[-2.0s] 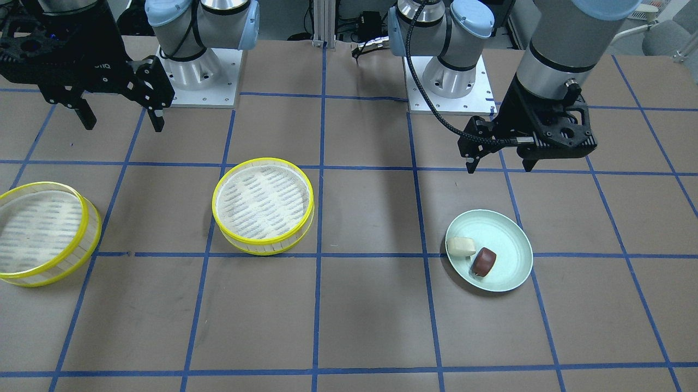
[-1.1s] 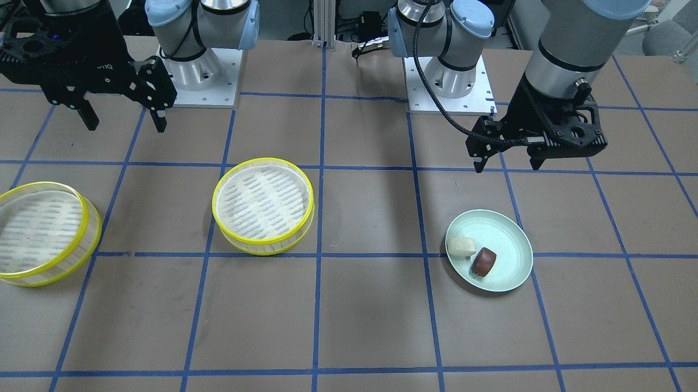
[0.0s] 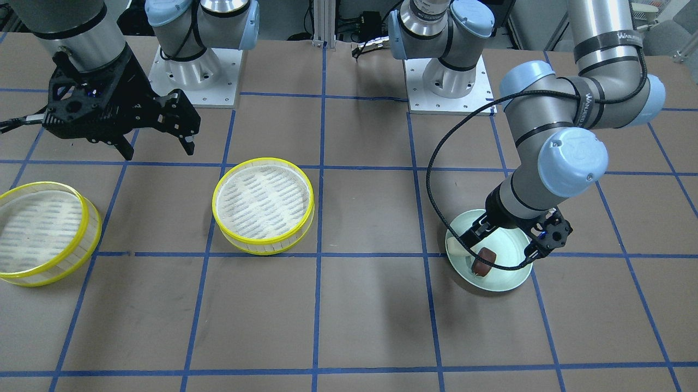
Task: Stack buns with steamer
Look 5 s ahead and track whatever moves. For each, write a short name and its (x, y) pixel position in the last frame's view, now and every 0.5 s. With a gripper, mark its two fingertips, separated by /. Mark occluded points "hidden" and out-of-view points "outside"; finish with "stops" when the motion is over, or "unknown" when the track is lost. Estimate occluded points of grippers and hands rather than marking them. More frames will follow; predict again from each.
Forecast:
yellow-rimmed steamer tray: (41, 233) (41, 233) (41, 233) (41, 233) (40, 233) (38, 232) (76, 218) (117, 203) (152, 194) (176, 194) (200, 194)
white bun: (461, 247) (461, 247) (459, 244) (455, 241) (447, 236) (436, 227) (383, 215) (325, 202) (288, 195) (290, 199) (291, 202)
robot's left gripper: (494, 215)/(465, 240) (480, 234)/(456, 259) (469, 238)/(453, 255) (454, 241)/(452, 243) (471, 245)/(470, 246) (448, 229)/(447, 230) (353, 211)/(352, 212) (293, 193)/(291, 194) (286, 189)/(284, 190) (314, 187)/(286, 202) (334, 192)/(299, 209)
robot's right gripper: (188, 152)/(133, 157) (105, 192)/(50, 197) (10, 232)/outside outside outside outside (8, 235)/(4, 236) (63, 213)/(59, 215) (98, 202)/(94, 203) (114, 200)/(110, 201) (138, 198)/(134, 198)

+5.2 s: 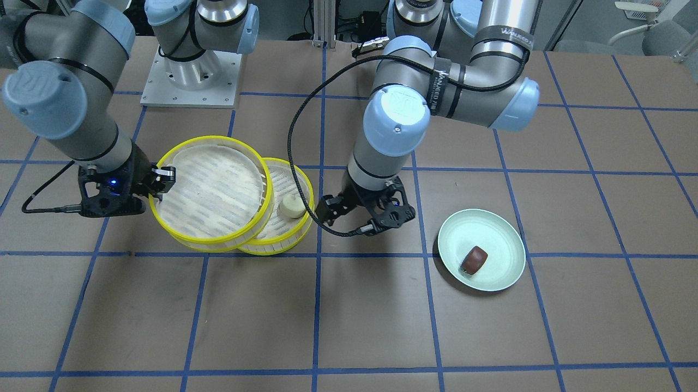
yellow-rimmed steamer tray: (212, 194) (230, 191) (248, 189) (259, 188) stops
brown bun: (474, 260) (474, 260) (474, 260) (474, 260) (474, 260) (474, 260) hidden hidden hidden (369, 218) (318, 191)
robot's left gripper: (367, 207)/(329, 222) (475, 237)/(432, 246) (512, 237)/(471, 244) (504, 237)/(465, 234) (503, 269)/(465, 253) (494, 273)/(458, 255) (487, 269)/(459, 255) (481, 267)/(475, 265) (474, 254)/(467, 254) (375, 216)/(370, 217) (307, 181)/(303, 181)
robot's right gripper: (160, 196)/(156, 196) (195, 192)/(191, 193) (202, 199)/(198, 200) (212, 202)/(209, 203) (215, 204)/(211, 205) (215, 206)/(211, 207) (221, 203)/(206, 208) (223, 191)/(176, 201) (199, 131)/(141, 133) (191, 105)/(132, 102) (195, 97)/(138, 95)

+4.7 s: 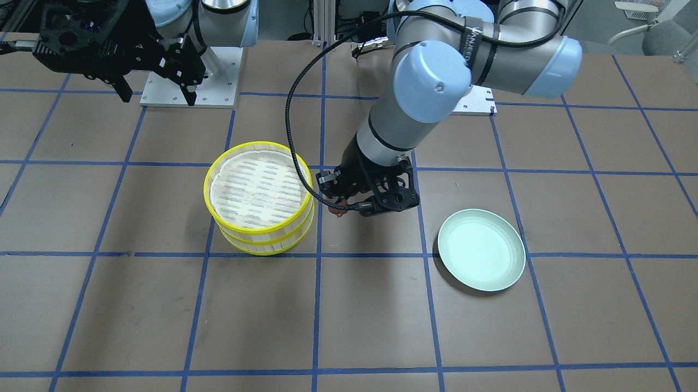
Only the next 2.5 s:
brown bun: (339, 205) (307, 184) (294, 178) (295, 181) stops
robot's left gripper: (342, 202)/(338, 203) (300, 175)/(295, 176) (301, 168)/(280, 171) (314, 166)/(273, 172) (352, 185)/(307, 186) (440, 197)/(389, 195)

